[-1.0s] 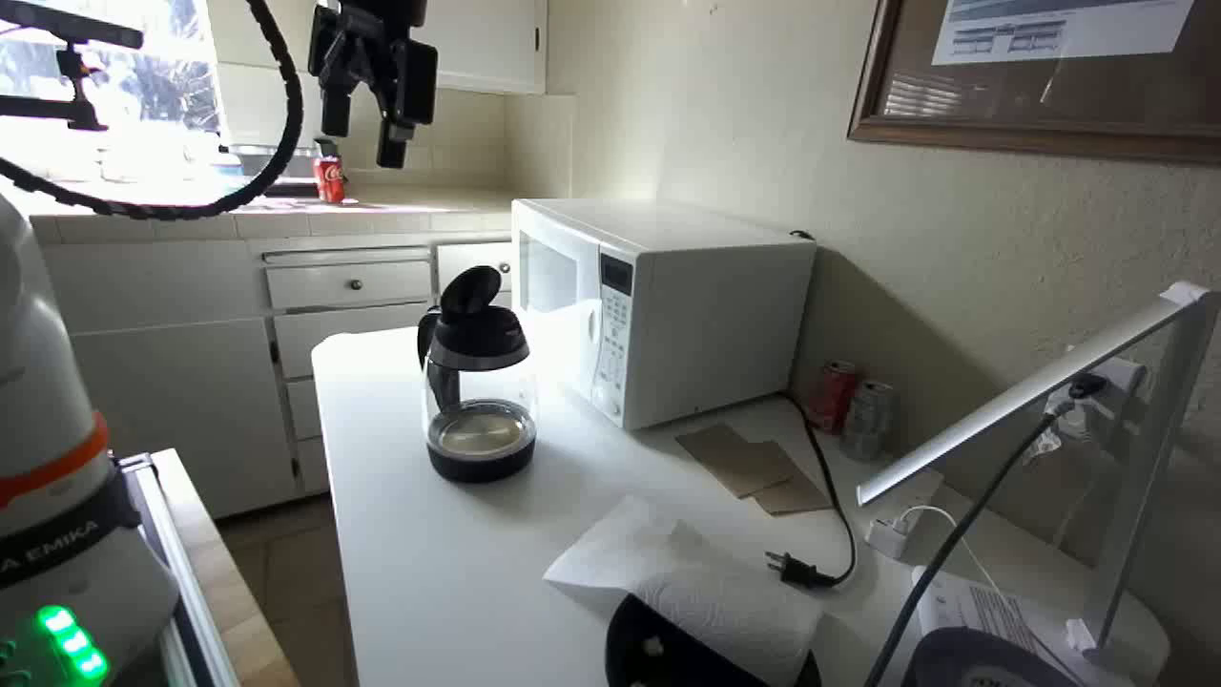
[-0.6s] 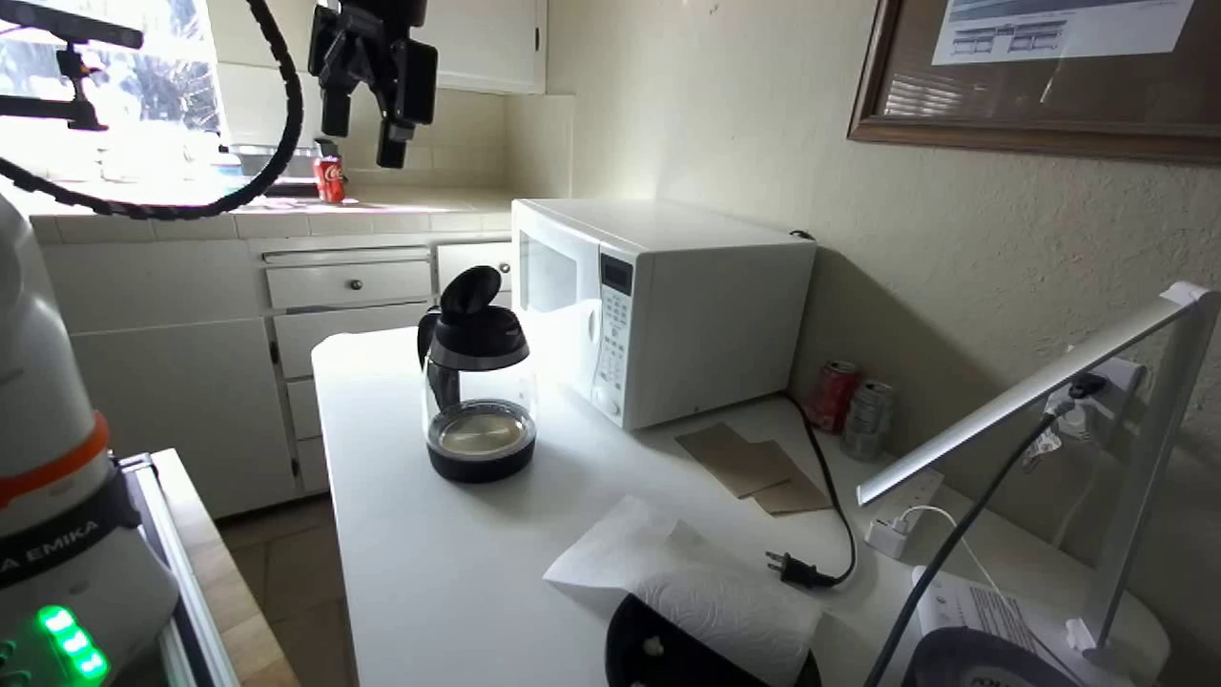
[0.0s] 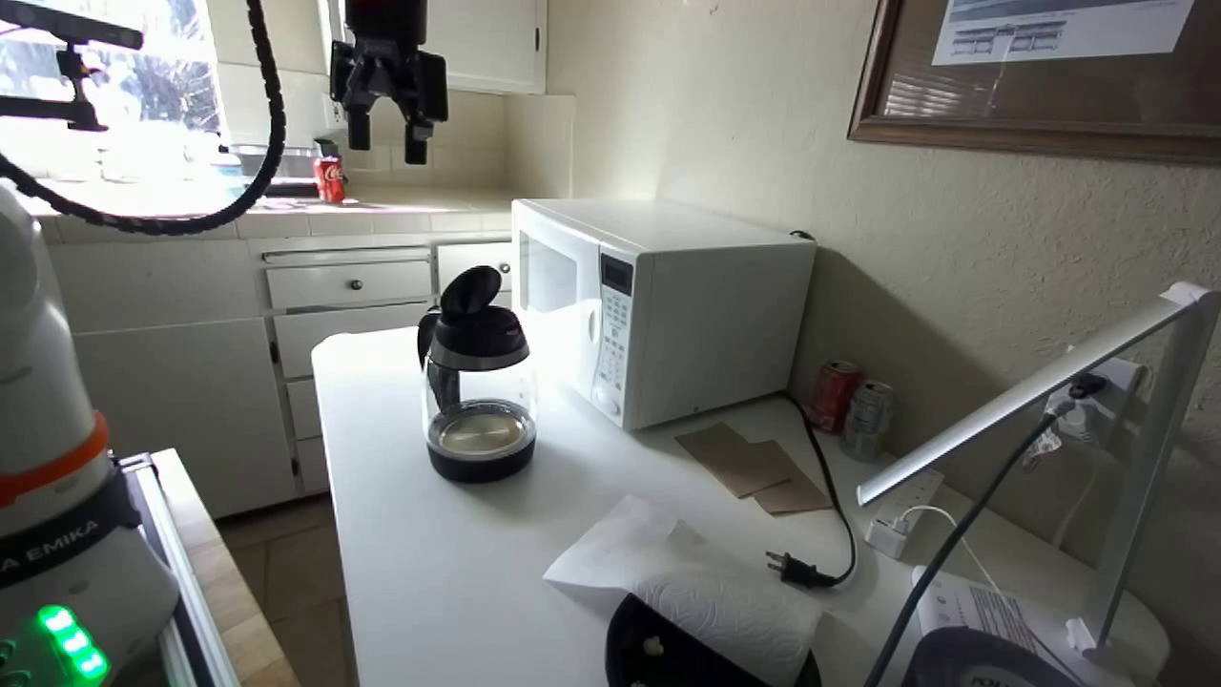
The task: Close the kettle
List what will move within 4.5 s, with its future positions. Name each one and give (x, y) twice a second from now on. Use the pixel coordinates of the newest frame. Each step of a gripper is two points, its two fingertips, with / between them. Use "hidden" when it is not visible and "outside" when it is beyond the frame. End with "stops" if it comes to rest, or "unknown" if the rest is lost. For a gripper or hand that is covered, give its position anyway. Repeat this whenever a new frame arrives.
gripper: (417, 165)/(364, 152) (448, 199)/(416, 202) (458, 236)/(454, 236) (473, 256)/(472, 256) (479, 274)/(479, 274) (488, 300)/(488, 300) (502, 311)/(502, 311) (507, 299)/(507, 299) (511, 266)/(506, 265) (500, 238)/(475, 233)

